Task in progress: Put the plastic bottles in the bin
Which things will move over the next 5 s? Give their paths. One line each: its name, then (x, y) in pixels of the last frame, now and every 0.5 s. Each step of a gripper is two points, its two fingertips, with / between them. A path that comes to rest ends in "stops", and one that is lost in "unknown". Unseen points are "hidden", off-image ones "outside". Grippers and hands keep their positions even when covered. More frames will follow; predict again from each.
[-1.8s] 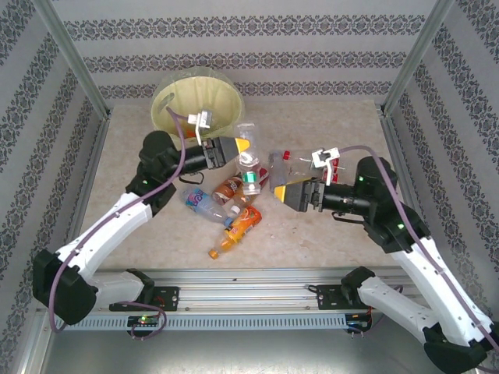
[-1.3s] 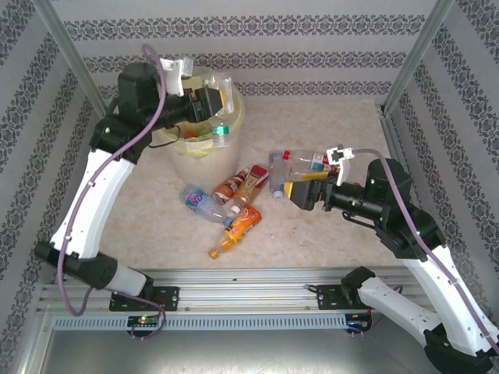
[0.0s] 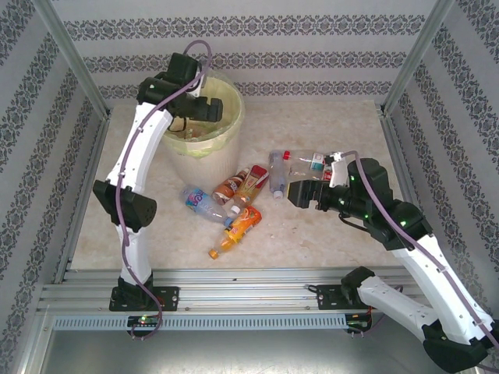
bluish clear bottle with white cap: (278, 173) (278, 173) (278, 173) (278, 173) (278, 173) (278, 173) (278, 173) (278, 170) (279, 160) (275, 161) (271, 163)
robot's left gripper: (184, 110)/(214, 113) (175, 118)/(206, 121) (200, 174)/(227, 187) (217, 187)/(243, 197) (221, 187)/(247, 193) (221, 186)/(248, 193) (221, 186)/(248, 193) (224, 189)/(251, 195) (242, 186)/(266, 187) (257, 179)/(275, 175) (266, 174)/(278, 170)
robot's right gripper: (289, 188)/(312, 187) (288, 190)/(312, 192) (288, 196)/(310, 199) (281, 204)/(297, 208) (276, 203)/(289, 207) (273, 196)/(284, 200) (274, 193)/(283, 197) (276, 192)/(283, 194) (281, 191)/(287, 192) (278, 197)/(282, 198) (274, 200)/(278, 200)

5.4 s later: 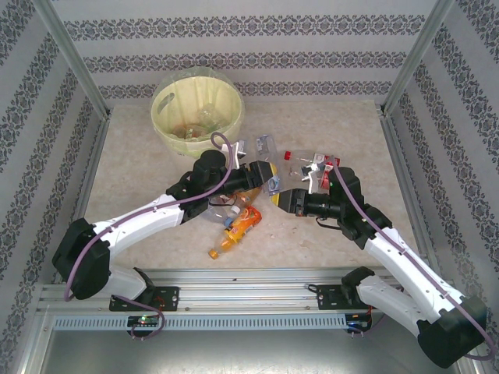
bluish clear bottle with white cap: (268, 164) (254, 142) (223, 108) (199, 109) (195, 125) (195, 131) hidden hidden (196, 131) stops
robot's left gripper: (266, 172)/(275, 169) (255, 162)/(265, 160) (216, 112)/(230, 113) (192, 106)/(207, 109) (191, 116)/(208, 122) (188, 120)/(212, 128) (176, 105)/(207, 114) (204, 147)/(231, 162) (228, 171)/(253, 190) (226, 181)/(246, 199) (217, 179)/(235, 195)
robot's right gripper: (273, 199)/(277, 200) (274, 198)/(287, 199) (280, 186)/(293, 183) (278, 190)/(292, 187) (278, 192)/(292, 189) (278, 193)/(292, 191) (277, 194)/(292, 193) (274, 194)/(290, 194) (278, 195)/(297, 195) (280, 197)/(299, 197) (281, 200)/(301, 200)

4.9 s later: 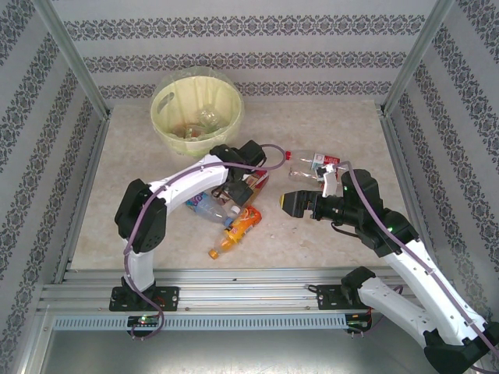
brown coffee bottle: (230, 186) (230, 186) (230, 186) (230, 186) (230, 186) (230, 187) (230, 186) (231, 186) (232, 185) (239, 169) (253, 132)
robot's left gripper: (219, 179)/(238, 197) (215, 180)/(232, 195) (216, 183)/(233, 197) (216, 186)/(230, 198) (215, 187)/(229, 198) (214, 186)/(227, 196) (212, 188)/(228, 198) (213, 194)/(228, 203) (215, 197)/(228, 204) (222, 182)/(236, 189) (238, 155)/(252, 162)

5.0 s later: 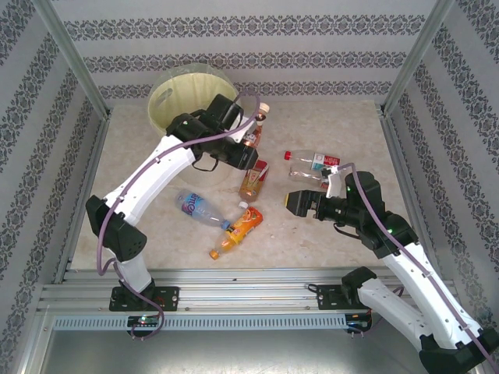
brown coffee bottle: (253, 132) (232, 98) (215, 96) (202, 117) (198, 124) stops
robot's left gripper: (238, 155)/(252, 161) (230, 120)/(245, 126) (193, 114)/(209, 115) (184, 119)/(206, 120) (177, 114)/(207, 115) (191, 140)/(218, 144) (212, 183)/(236, 190) (222, 199)/(243, 205) (231, 202)/(251, 208) (233, 204)/(254, 209) (237, 204)/(257, 209)
robot's right gripper: (285, 199)/(305, 201) (284, 194)/(303, 197) (283, 192)/(302, 195) (284, 192)/(303, 194) (283, 193)/(302, 195) (282, 194)/(302, 197) (284, 196)/(306, 199) (302, 182)/(326, 191) (312, 161)/(336, 170) (314, 164)/(339, 169) (312, 168)/(337, 171)

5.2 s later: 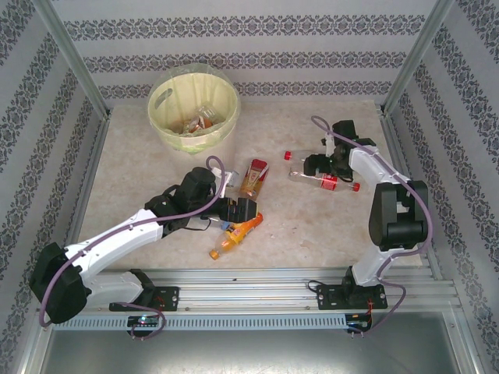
water bottle with red and white label: (314, 161) (315, 161) (315, 162) (316, 162) (316, 161) (316, 167) (315, 173) (314, 178) (314, 182) (313, 185) (316, 188)
clear cola bottle with red label: (323, 180) (322, 180) (321, 179) (320, 179) (320, 179) (319, 185) (317, 203) (315, 227) stops
robot's left gripper: (237, 203)/(257, 209) (236, 202)/(256, 208) (236, 202)/(256, 208) (237, 203)/(257, 208) (237, 203)/(258, 208) (243, 209)/(264, 214) (259, 222)/(280, 227) (288, 234)/(311, 236) (286, 230)/(309, 231) (282, 223)/(305, 223) (278, 210)/(300, 215)
robot's right gripper: (309, 171)/(334, 173) (303, 179)/(328, 176) (307, 170)/(332, 171) (315, 153)/(337, 168) (316, 144)/(340, 153) (315, 153)/(339, 157) (314, 166)/(337, 173) (313, 167)/(335, 176) (311, 172)/(334, 180) (302, 184)/(328, 187) (306, 191)/(328, 192)

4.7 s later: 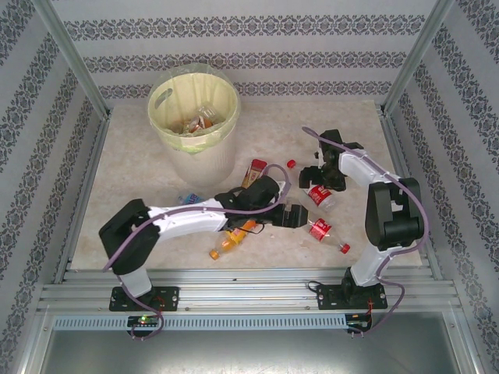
water bottle with red and white label: (313, 187) (318, 189) (319, 178) (299, 181) (279, 185) (266, 200) (263, 201) (259, 195) (239, 161) (205, 111) (184, 91)
robot's left gripper: (282, 215)/(305, 218) (273, 212)/(296, 217) (269, 211)/(291, 216) (258, 197)/(278, 198) (247, 178)/(264, 178) (247, 170)/(261, 168) (248, 167)/(256, 164) (249, 165)/(253, 164) (225, 127)/(230, 126) (162, 69)/(167, 65) (148, 63)/(154, 58)
robot's right gripper: (305, 186)/(329, 188) (308, 193)/(328, 194) (310, 185)/(325, 186) (296, 176)/(309, 178) (266, 191)/(275, 191) (254, 207)/(263, 205) (251, 212)/(260, 210) (250, 212)/(261, 209) (259, 206)/(274, 199) (268, 201)/(285, 193) (272, 202)/(290, 195)

